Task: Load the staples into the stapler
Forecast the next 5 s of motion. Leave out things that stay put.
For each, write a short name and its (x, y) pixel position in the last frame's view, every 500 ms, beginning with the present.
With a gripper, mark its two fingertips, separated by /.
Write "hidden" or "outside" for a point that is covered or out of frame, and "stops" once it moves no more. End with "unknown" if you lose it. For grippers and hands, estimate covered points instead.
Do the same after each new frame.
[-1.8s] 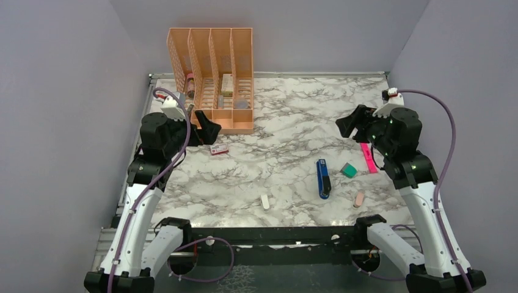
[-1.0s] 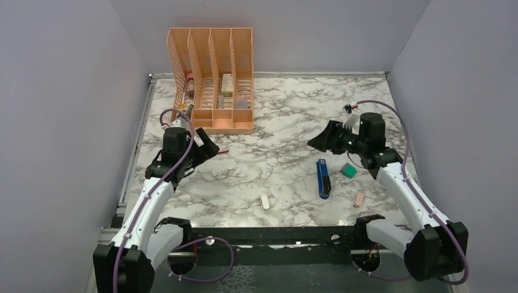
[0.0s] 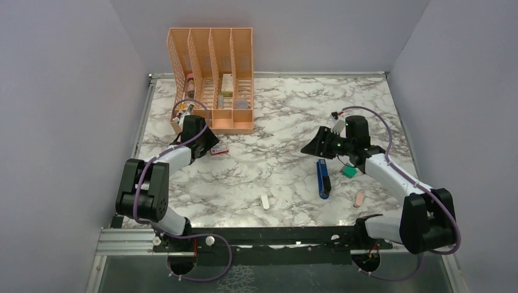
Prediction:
red and white staple box: (219, 149) (230, 149) (238, 150) (242, 150) (247, 153) (255, 161) (259, 165) stops
robot's left gripper: (208, 145)/(217, 139) (217, 147)/(224, 143) (232, 148)/(240, 145) (232, 147)/(239, 144) (237, 148)/(241, 147) (246, 155)/(249, 153) (237, 155)/(245, 151) (238, 159)/(247, 156) (242, 161)/(249, 158) (247, 163)/(252, 161) (251, 161)/(254, 159)
robot's right gripper: (302, 150)/(310, 152) (301, 151)/(307, 153) (292, 154)/(300, 155) (258, 144)/(268, 146) (249, 148)/(255, 149) (261, 161)/(264, 162) (265, 156)/(277, 153) (262, 161)/(269, 149) (261, 171)/(263, 157) (259, 169)/(259, 161) (259, 169)/(259, 161)

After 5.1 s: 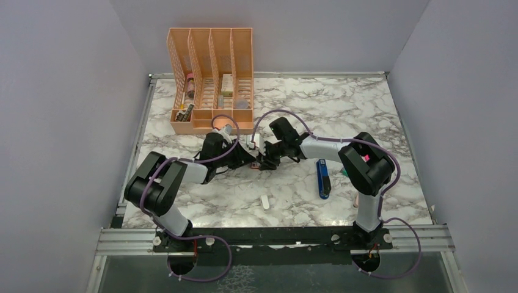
robot's right gripper: (259, 169)/(259, 161) (259, 169)/(259, 161) (259, 169)/(259, 161) (259, 170)/(259, 162) (258, 170)/(258, 162) (260, 170)/(263, 158) (261, 153)/(271, 148) (266, 163)/(274, 162) (273, 164)/(278, 163) stops

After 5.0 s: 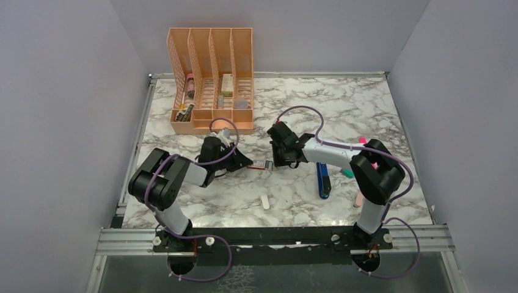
red and white staple box: (256, 164) (246, 158) (239, 155) (236, 153) hidden hidden hidden hidden hidden (236, 153) (236, 153)
inner tray of staples: (265, 165) (268, 157) (272, 154) stops
blue and black stapler: (324, 178) (324, 178) (324, 178) (324, 178) (324, 178) (324, 178) (324, 178) (323, 177) (322, 177) (310, 176) (302, 175)
robot's left gripper: (252, 161)/(252, 161) (241, 155)/(241, 154) (229, 151)/(235, 148) (216, 145)/(228, 139) (235, 148)/(248, 147) (241, 154)/(254, 154) (245, 158)/(259, 157) (262, 162)/(277, 160) (277, 170)/(293, 169) (284, 173)/(294, 172) (289, 179)/(296, 178)
robot's right gripper: (277, 164)/(277, 164) (280, 154)/(280, 154) (281, 148)/(289, 147) (293, 132)/(307, 132) (306, 131)/(328, 133) (318, 169)/(336, 171) (321, 182)/(335, 185) (321, 186)/(329, 188) (320, 182)/(329, 184) (313, 180)/(318, 182) (300, 181)/(304, 184)

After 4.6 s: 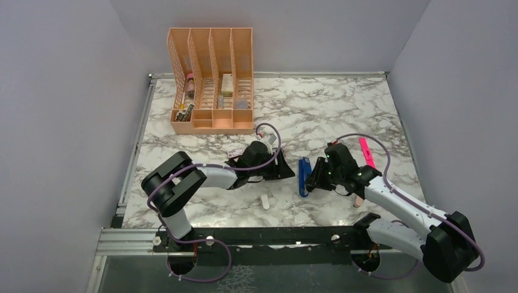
blue and black stapler: (305, 176) (301, 175) (298, 174) (294, 172) (294, 168) (294, 166) (299, 165) (303, 170) (305, 172) stops
robot's left gripper: (285, 175)/(294, 174) (292, 180)/(297, 179) (291, 181)/(291, 181) (289, 180)/(289, 180) (285, 180)/(285, 180) (283, 181)/(283, 181) (285, 188)/(285, 188) (289, 189)/(289, 189) (293, 189)/(293, 189) stops
robot's right gripper: (307, 182)/(312, 184) (299, 181)/(303, 184) (301, 180)/(305, 182) (305, 171)/(310, 173) (307, 160)/(312, 161) (309, 148)/(314, 149) (309, 137)/(315, 138) (307, 142)/(319, 146) (308, 150)/(319, 154) (307, 151)/(319, 157) (312, 152)/(318, 156)

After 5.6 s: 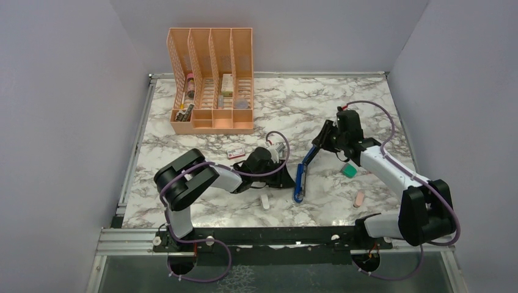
blue and black stapler: (308, 168) (311, 160) (314, 150) (315, 143) stops
robot's left gripper: (292, 184)/(296, 184) (284, 173)/(291, 174) (269, 168)/(278, 169) (263, 166)/(272, 168) (261, 166)/(271, 168) (256, 153)/(266, 155) (238, 149)/(252, 150) (237, 152)/(250, 153) (245, 167)/(259, 168) (248, 190)/(258, 190) (241, 187)/(249, 185)
robot's right gripper: (315, 142)/(321, 144) (318, 133)/(324, 135) (320, 124)/(327, 125) (318, 118)/(325, 119) (313, 116)/(328, 117) (330, 115)/(341, 117) (334, 158)/(350, 164) (336, 158)/(353, 168) (339, 159)/(355, 169) (308, 167)/(322, 168) (265, 210)/(280, 204)

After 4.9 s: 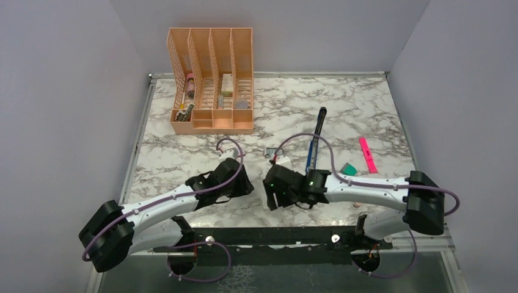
small white stapler: (265, 202) hidden hidden hidden (263, 195) (263, 194) (263, 194) (265, 193) (267, 189) stops
robot's left gripper: (244, 189)/(253, 187) (238, 187)/(245, 185) (241, 189)/(248, 186) (247, 190)/(255, 188) (258, 188)/(261, 187) (260, 191)/(261, 191) (260, 193)/(262, 193) (263, 193)/(263, 193) stops
robot's right gripper: (270, 202)/(285, 197) (261, 211)/(273, 207) (263, 205)/(268, 204) (269, 192)/(273, 192) (264, 196)/(268, 196) (262, 195)/(267, 195) (262, 195)/(266, 195) (269, 189)/(273, 190) (272, 179)/(277, 179) (268, 172)/(278, 172) (264, 179)/(275, 179)

